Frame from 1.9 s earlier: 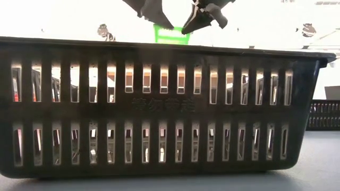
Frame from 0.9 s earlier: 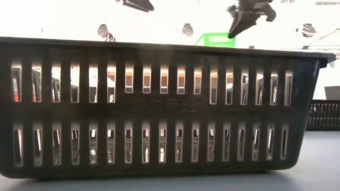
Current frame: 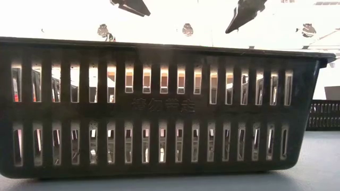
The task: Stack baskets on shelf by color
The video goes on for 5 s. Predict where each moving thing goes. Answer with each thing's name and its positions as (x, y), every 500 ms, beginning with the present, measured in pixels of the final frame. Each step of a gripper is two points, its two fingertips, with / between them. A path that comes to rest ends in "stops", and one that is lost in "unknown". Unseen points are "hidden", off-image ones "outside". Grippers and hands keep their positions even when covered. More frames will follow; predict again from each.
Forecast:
orange plastic basket: hidden hidden hidden hidden hidden hidden (167, 127) hidden (178, 109) (171, 73) (158, 14)
robot's left gripper: (145, 15)/(150, 15) (143, 31)/(147, 32) (138, 41)/(140, 43) (135, 49)/(137, 50) (133, 55)/(135, 57) (136, 52)/(138, 54) (138, 51)/(140, 52) (140, 46)/(143, 46) (135, 51)/(138, 52) (134, 53)/(137, 53) (131, 54)/(135, 55)
robot's right gripper: (227, 34)/(225, 34) (216, 58)/(215, 57) (207, 57)/(206, 55) (199, 86)/(195, 81) (197, 110)/(191, 104) (183, 104)/(180, 100) (183, 98)/(181, 96) (191, 110)/(182, 104) (186, 107)/(186, 107) (180, 38)/(180, 38) outside

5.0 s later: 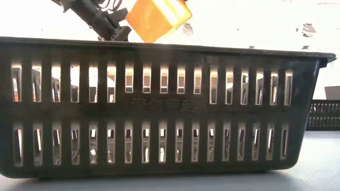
orange plastic basket: (158, 14) (165, 7) (175, 41) hidden hidden hidden hidden hidden hidden hidden hidden
robot's left gripper: (131, 54)/(135, 55) (130, 55)/(134, 56) (125, 58)/(128, 60) (123, 54)/(126, 55) (120, 57)/(123, 59) (118, 59)/(121, 61) (106, 38)/(109, 37) (101, 39)/(104, 38) stops
robot's right gripper: outside outside (170, 38)/(170, 38) (173, 61)/(173, 61) (172, 62)/(173, 62) (166, 55)/(167, 56) (140, 29)/(140, 28) (97, 62)/(96, 54) (77, 117)/(71, 100) (79, 116)/(76, 108) (81, 56)/(81, 56)

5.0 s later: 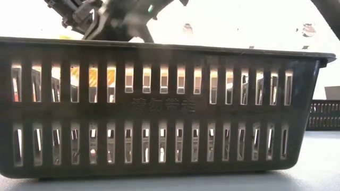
orange plastic basket: (85, 66) (129, 40) (167, 23) (181, 41) (183, 42) hidden hidden hidden hidden hidden hidden
robot's left gripper: (99, 39)/(102, 39) (100, 39)/(103, 38) (101, 37)/(105, 37) (106, 38)/(109, 37) (107, 40)/(111, 40) (107, 40)/(111, 40) (98, 44)/(102, 44) (76, 52)/(81, 52) (77, 50)/(82, 51) (79, 49)/(84, 49) (79, 49)/(84, 49)
robot's right gripper: (81, 56)/(81, 56) outside (163, 21)/(163, 21) (171, 31)/(171, 31) (172, 35)/(172, 35) (171, 35)/(173, 36) (149, 23)/(148, 24) (72, 28)/(71, 26) (12, 65)/(7, 56) outside outside

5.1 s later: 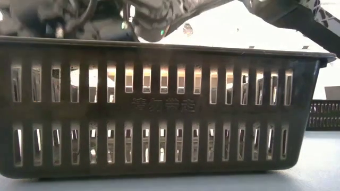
orange plastic basket: hidden hidden (35, 98) (84, 40) (157, 11) (175, 31) (179, 47) (182, 52) (181, 54) hidden hidden
robot's left gripper: (79, 49)/(84, 49) (79, 49)/(84, 49) (75, 50)/(80, 51) (74, 47)/(79, 48) (74, 48)/(79, 48) (74, 48)/(79, 49) (78, 47)/(84, 47) (80, 48)/(85, 48) (80, 48)/(85, 48) (85, 44)/(90, 44) (100, 48)/(104, 48)
robot's right gripper: outside outside (40, 98)/(40, 98) (97, 44)/(97, 44) outside (179, 44)/(179, 44) (183, 41)/(183, 41) (185, 50)/(185, 50) (185, 37)/(185, 37) (183, 7)/(180, 12) (218, 27)/(202, 26)

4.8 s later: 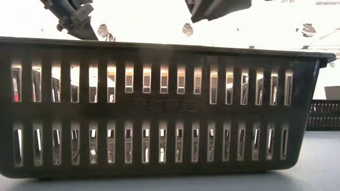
black plastic basket: (158, 108) (158, 108) (138, 109) (117, 72) (109, 6) (127, 14) (132, 47) (136, 57) (140, 64) stops
robot's left gripper: (95, 44)/(99, 43) (114, 49)/(117, 48) (115, 49)/(117, 48) (111, 49)/(113, 48) (102, 33)/(106, 32) (89, 31)/(94, 30) (89, 31)/(94, 30) (89, 32)/(94, 31) (90, 32)/(94, 31) (90, 29)/(94, 28) (91, 29)/(94, 27)
robot's right gripper: (202, 23)/(190, 24) (238, 78)/(215, 71) (218, 110)/(199, 100) (194, 71)/(192, 71) outside (140, 11)/(140, 11) (142, 40)/(142, 40) (146, 51)/(146, 51) (146, 53)/(147, 52) (155, 19)/(157, 18) (225, 35)/(225, 40)

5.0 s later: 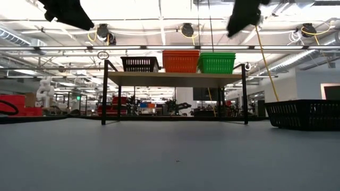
black plastic basket: (311, 115) (313, 115) (314, 115) (310, 111) (238, 58) (157, 3) (152, 23) (147, 44) (143, 48) (142, 60) (141, 63)
robot's left gripper: (91, 29)/(94, 27) (118, 32)/(122, 32) (127, 39)/(131, 39) (130, 49)/(134, 48) (131, 48)/(134, 48) (110, 38)/(115, 38) (95, 34)/(100, 33) (94, 34)/(99, 34) stops
robot's right gripper: (225, 35)/(225, 40) (262, 94)/(269, 96) (275, 113)/(281, 113) (282, 117)/(283, 117) (222, 34)/(222, 34) outside (136, 5)/(136, 5) (139, 40)/(139, 40) (138, 40)/(139, 40) (139, 40)/(142, 40) (150, 31)/(151, 31)

